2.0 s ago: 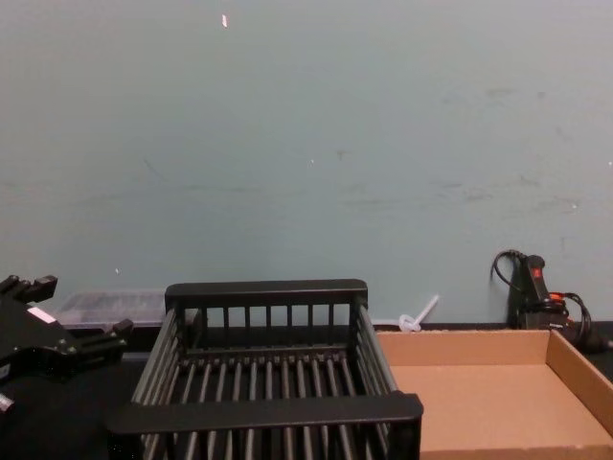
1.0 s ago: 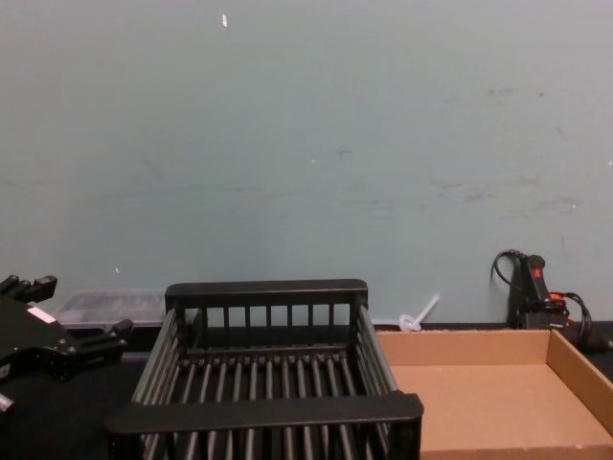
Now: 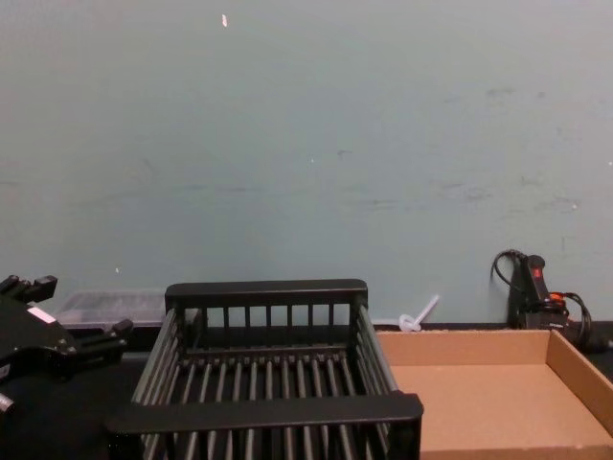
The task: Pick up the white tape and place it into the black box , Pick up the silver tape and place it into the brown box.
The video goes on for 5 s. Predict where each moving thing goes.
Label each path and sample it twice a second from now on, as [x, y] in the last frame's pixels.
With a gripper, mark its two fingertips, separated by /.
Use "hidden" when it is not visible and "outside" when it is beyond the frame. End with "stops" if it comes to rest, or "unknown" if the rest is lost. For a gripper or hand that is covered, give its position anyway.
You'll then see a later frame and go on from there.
white tape roll: hidden hidden hidden hidden hidden [499, 355] [445, 338] [378, 318] [328, 317] [321, 335] [322, 417]
right gripper: outside outside outside outside outside [517, 323]/[526, 311] [464, 308]/[473, 297] [397, 288]/[406, 278] [348, 288]/[357, 278] [339, 287]/[351, 275] [332, 293]/[358, 272]

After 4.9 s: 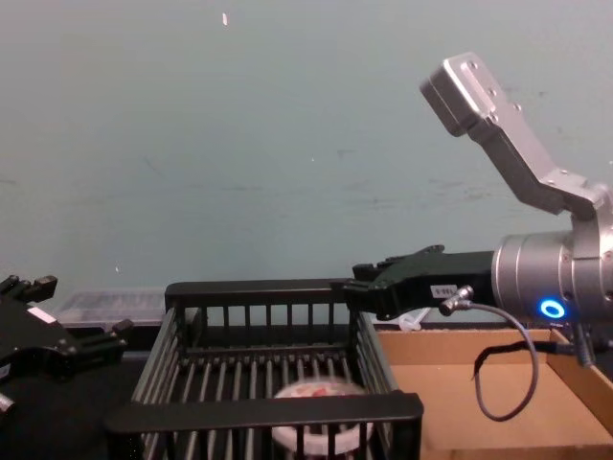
right gripper: [334, 291]/[355, 273] [323, 299]/[367, 267] [329, 300]/[384, 261] [370, 307]/[426, 271] [405, 371]/[455, 349] [441, 434]/[484, 427] outside outside outside outside outside

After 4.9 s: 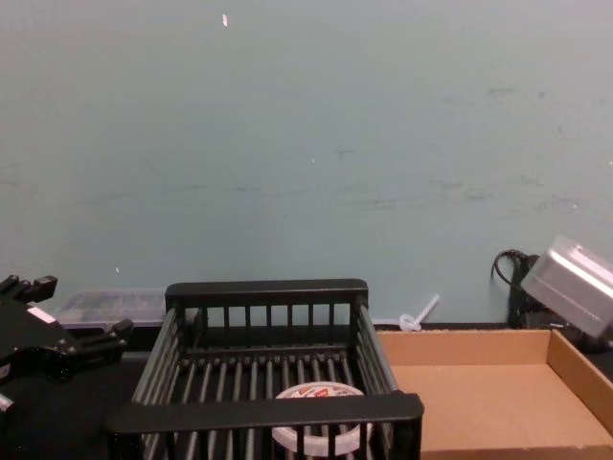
silver tape roll: hidden hidden hidden hidden hidden hidden [513, 366] [511, 386] [510, 405] [509, 417] [509, 417]
right gripper: outside outside outside outside outside outside [514, 342]/[526, 334] [511, 344]/[531, 332] [508, 346]/[535, 331] [509, 340]/[546, 318] [516, 321]/[567, 289]

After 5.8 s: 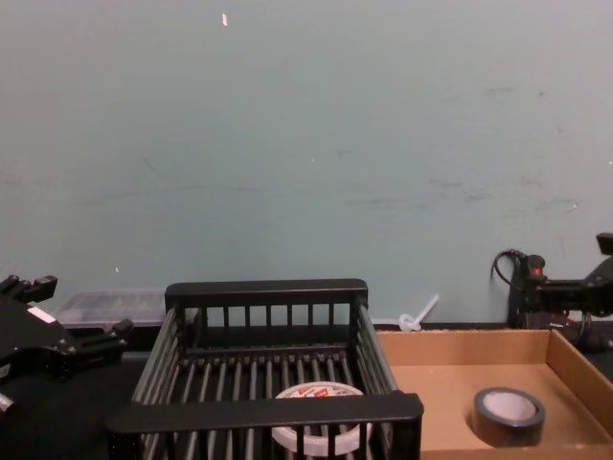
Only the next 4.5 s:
right gripper: [527, 292]/[600, 243] [535, 314]/[605, 264] [543, 335]/[610, 284] stops

